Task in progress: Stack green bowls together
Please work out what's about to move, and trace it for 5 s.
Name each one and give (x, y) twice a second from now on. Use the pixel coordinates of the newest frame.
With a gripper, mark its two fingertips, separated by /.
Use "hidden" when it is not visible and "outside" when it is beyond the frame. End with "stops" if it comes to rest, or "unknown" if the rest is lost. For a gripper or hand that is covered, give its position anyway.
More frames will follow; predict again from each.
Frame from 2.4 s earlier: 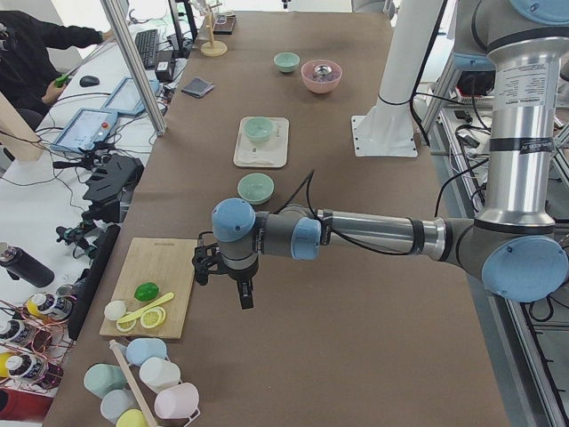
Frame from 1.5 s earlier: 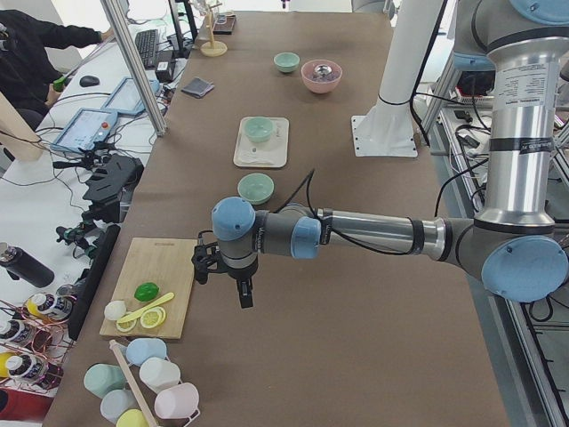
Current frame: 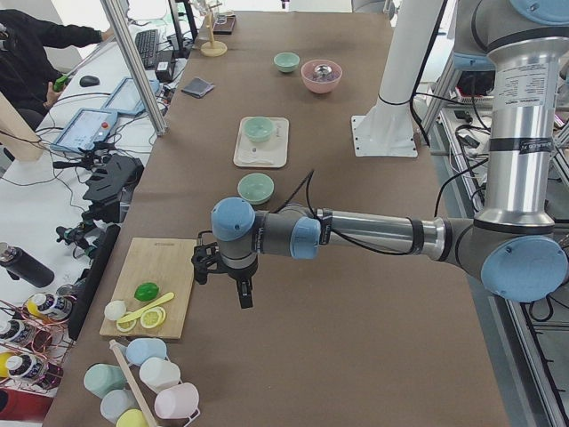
robot's left gripper: (247, 301)/(245, 270) (247, 302)/(245, 271) (247, 302)/(245, 271) (247, 302)/(245, 271) (248, 301)/(245, 270) (248, 301)/(245, 270) (233, 272)/(236, 243) (225, 227)/(232, 202) (231, 193)/(235, 172) (242, 197)/(246, 178) (249, 204)/(253, 186)
robot's right gripper: (286, 10)/(289, 4) (286, 10)/(289, 4) (285, 10)/(289, 4) (285, 10)/(289, 4) (285, 10)/(289, 4) (285, 10)/(289, 4) (284, 10)/(287, 4) (282, 12)/(284, 6) (281, 15)/(283, 8) (280, 18)/(282, 12) (278, 20)/(281, 14)

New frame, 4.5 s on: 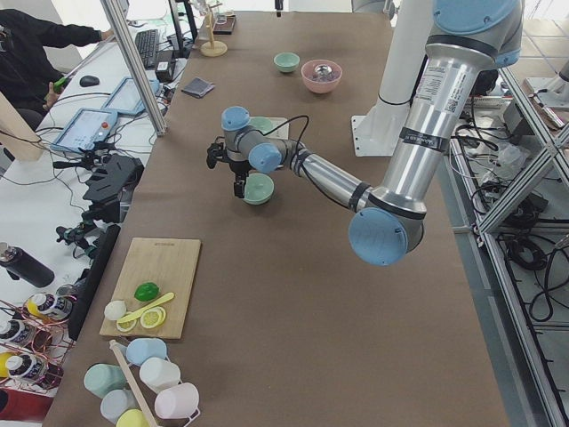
green bowl: (255, 189) (255, 189) (255, 189) (255, 189) (249, 168) (243, 147) (240, 131) (241, 122) (241, 118) (242, 116) (246, 117)
robot's left gripper: (241, 196)/(246, 177) (249, 203)/(253, 185) (250, 207)/(253, 193) (254, 204)/(255, 200) (251, 190)/(252, 189) (243, 157)/(243, 157) (242, 143)/(242, 142) (243, 134)/(243, 133) (244, 131)/(244, 131) (245, 129)/(244, 128) (248, 125)/(248, 125)
robot's right gripper: (280, 18)/(282, 12) (278, 20)/(281, 14) (278, 20)/(281, 14) (278, 20)/(281, 14) (277, 21)/(279, 15) (272, 35)/(273, 28) (280, 50)/(279, 41) (286, 57)/(285, 48) (289, 60)/(288, 53) (289, 61)/(288, 60) (283, 57)/(283, 57)

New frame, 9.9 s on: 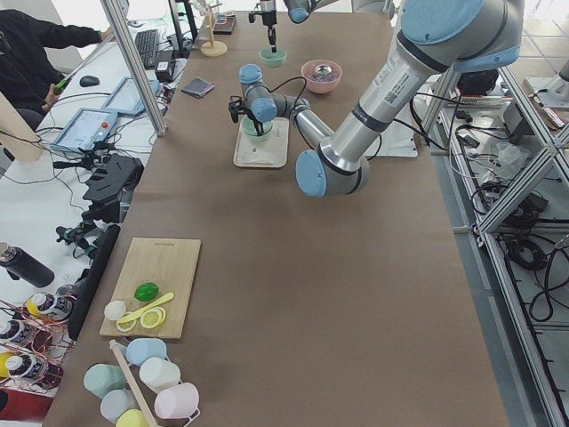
green bowl: (273, 57) (273, 57) (273, 57) (273, 57) (272, 57) (265, 59) (258, 61) (254, 68) (257, 86) (259, 104) (260, 114)
robot's left gripper: (260, 135)/(260, 135) (260, 135)/(260, 135) (260, 136)/(260, 136) (260, 137)/(260, 136) (260, 137)/(260, 136) (260, 138)/(257, 128) (256, 138)/(253, 121) (251, 156)/(249, 137) (247, 175)/(246, 155) stops
robot's right gripper: (275, 53)/(275, 53) (275, 53)/(275, 53) (275, 54)/(275, 53) (275, 54)/(275, 53) (275, 54)/(275, 53) (274, 54)/(274, 53) (264, 51)/(264, 51) (256, 67)/(257, 66) (256, 92)/(256, 91) (260, 103)/(260, 102) (261, 109)/(261, 109)

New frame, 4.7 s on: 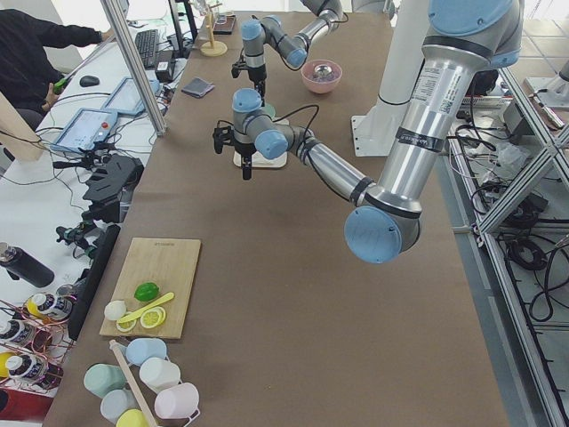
robot's left gripper: (246, 179)/(245, 159) (246, 178)/(246, 159) (246, 178)/(246, 159) (246, 177)/(245, 158) (246, 177)/(245, 157) (246, 177)/(245, 157) (246, 177)/(245, 157) (246, 177)/(245, 157) (245, 176)/(245, 156) (242, 192)/(240, 171) (235, 222)/(237, 199)
robot's right gripper: (261, 106)/(261, 106) (261, 111)/(261, 110) (259, 112)/(259, 112) (256, 114)/(256, 114) (257, 114)/(257, 113) (258, 114)/(259, 113) (259, 114)/(259, 114) (259, 116)/(260, 113) (253, 106)/(258, 99) (259, 81)/(264, 72) (267, 42)/(267, 33)

